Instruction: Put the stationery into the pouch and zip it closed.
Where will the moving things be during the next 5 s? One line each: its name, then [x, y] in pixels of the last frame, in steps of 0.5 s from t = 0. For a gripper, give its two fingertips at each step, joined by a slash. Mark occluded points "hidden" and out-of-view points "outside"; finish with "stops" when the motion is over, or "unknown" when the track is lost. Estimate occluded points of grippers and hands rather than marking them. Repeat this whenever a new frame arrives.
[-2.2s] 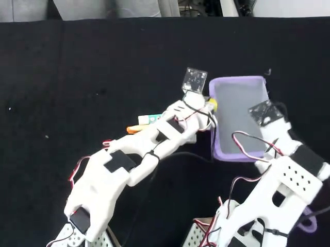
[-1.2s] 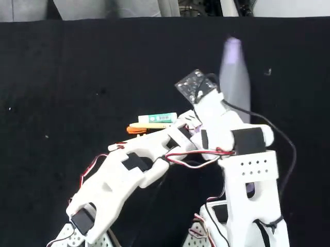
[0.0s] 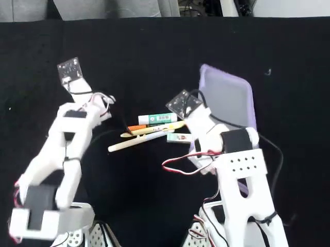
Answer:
purple mesh zipper pouch: [226, 115] [226, 112] [228, 111] [223, 112] [219, 113] [219, 114] [212, 117] stops
left gripper: [94, 100]/[101, 102] [122, 118]/[128, 119] [138, 116]/[141, 118] [160, 140]/[163, 143] [161, 141]/[164, 144] [164, 135]/[167, 138] [169, 137]/[179, 151] [169, 139]/[181, 155] [169, 139]/[178, 150] [170, 139]/[174, 143] [168, 136]/[176, 145]
right gripper: [200, 148]/[204, 146] [195, 148]/[199, 145] [195, 147]/[199, 144] [189, 144]/[193, 142] [187, 143]/[191, 140] [187, 143]/[191, 140] [182, 144]/[186, 141] [180, 145]/[184, 142] [181, 145]/[192, 140] [183, 145]/[203, 136] [183, 145]/[206, 136]

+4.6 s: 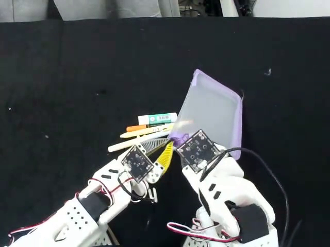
purple mesh zipper pouch: [208, 116] [210, 116] [212, 116] [213, 117] [215, 117] [213, 116] [209, 116] [204, 115] [199, 113] stops
left gripper: [170, 139]/[173, 142] [168, 136]/[177, 146] [166, 132]/[180, 150] [164, 131]/[181, 148] [165, 130]/[182, 144] [167, 130]/[176, 137] [164, 128]/[167, 131] [158, 125]/[162, 128] [153, 122]/[156, 125] stops
right gripper: [184, 145]/[205, 135] [183, 146]/[206, 136] [182, 146]/[207, 137] [182, 146]/[207, 137] [182, 146]/[207, 137] [182, 146]/[207, 137] [187, 144]/[211, 135] [195, 141]/[218, 131] [203, 138]/[225, 127] [197, 135]/[219, 123] [189, 134]/[209, 120]

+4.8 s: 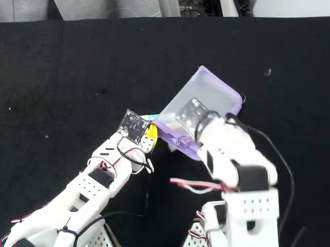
right gripper: [192, 133]/[212, 121] [185, 134]/[203, 119] [179, 135]/[193, 117] [175, 136]/[183, 127] [187, 141]/[192, 136] [210, 149]/[214, 145] [218, 155]/[222, 151] [216, 160]/[220, 156] [213, 164]/[218, 160] [204, 166]/[208, 161] [191, 163]/[199, 154]

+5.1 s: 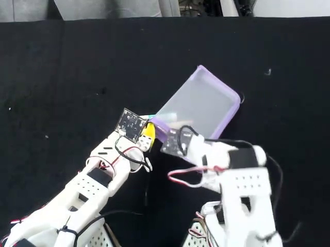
purple mesh zipper pouch: [195, 114] [194, 112] [193, 110] [193, 110] [194, 110] [197, 113] [200, 119] [200, 122] [202, 124] [204, 128] [204, 131]
left gripper: [149, 120]/[152, 123] [148, 120]/[152, 123] [148, 120]/[151, 122] [148, 120]/[151, 122] [148, 120]/[152, 122] [148, 120]/[152, 122] [151, 121]/[157, 126] [155, 123]/[167, 130] [157, 124]/[171, 132] [157, 124]/[171, 132] [157, 126]/[163, 130]
right gripper: [188, 163]/[197, 152] [186, 164]/[196, 151] [185, 166]/[195, 149] [190, 161]/[198, 148] [194, 157]/[199, 149] [186, 154]/[190, 149] [175, 152]/[179, 147] [172, 152]/[176, 147] [171, 155]/[174, 151] [169, 160]/[172, 156] [178, 168]/[182, 164]

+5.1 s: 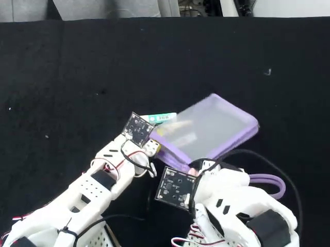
purple mesh zipper pouch: [204, 132] [196, 125] [167, 109] [137, 95] [100, 86] [69, 77] [67, 75] stops
yellow pen: [157, 129] [157, 129] [157, 129] [157, 129] [157, 129] [157, 129] [157, 129] [156, 129] [155, 130] [156, 131] [158, 122]
cream and white pen: hidden hidden hidden [142, 140] [142, 140] [142, 140] [142, 140] [141, 139] [140, 135] [144, 130] [145, 114]
orange-capped pen: hidden hidden hidden [153, 126] [153, 126] [153, 126] [153, 126] [152, 126] [152, 125] [154, 124] [156, 117]
left gripper: [157, 126]/[161, 129] [152, 123]/[155, 126] [127, 110]/[130, 112] [99, 96]/[103, 99] [62, 84]/[66, 86] [31, 73]/[35, 75] [29, 70]/[33, 72] stops
right gripper: [180, 170]/[184, 166] [183, 168]/[187, 163] [179, 160]/[204, 137] [175, 152]/[214, 116] [163, 143]/[192, 111] [153, 138]/[170, 108] [148, 141]/[153, 111] [147, 142]/[150, 113] [148, 136]/[149, 117] [148, 131]/[151, 117] [147, 118]/[153, 107]

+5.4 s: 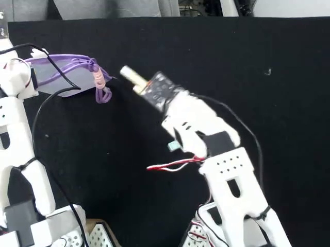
purple mesh zipper pouch: [69, 75] [86, 79] [125, 78] [144, 93] [141, 88] [147, 87] [156, 87] [160, 87] stops
yellow pen: [162, 109] [164, 89] [178, 65] [190, 50] [193, 44] [175, 72] [144, 112] [132, 128] stops
cream and white pen: [148, 89] [153, 64] [167, 36] [181, 25] [183, 16] [194, 19] [219, 28] [215, 29] [192, 25] hidden hidden
orange-capped pen: [165, 102] [172, 84] [189, 66] [198, 50] [200, 42] [199, 74] [200, 129] hidden hidden hidden hidden
green and white glue stick: hidden hidden hidden [188, 47] [186, 40] [193, 51] [207, 71] [203, 78] [186, 75] [174, 101] [163, 133]
left gripper: [32, 70]/[36, 73] [56, 71]/[60, 73] [94, 73]/[98, 75] [114, 75]/[119, 77] [114, 70]/[118, 72] [123, 67]/[127, 69] [135, 66]/[139, 68] [139, 65]/[143, 67] [137, 64]/[141, 66] stops
right gripper: [153, 100]/[160, 93] [162, 82]/[171, 76] [174, 67]/[185, 61] [180, 45]/[194, 42] [176, 32]/[194, 30] [181, 36]/[199, 35] [194, 48]/[210, 47] [189, 52]/[204, 51] [173, 51]/[187, 49] [168, 53]/[185, 48] [166, 56]/[188, 48]

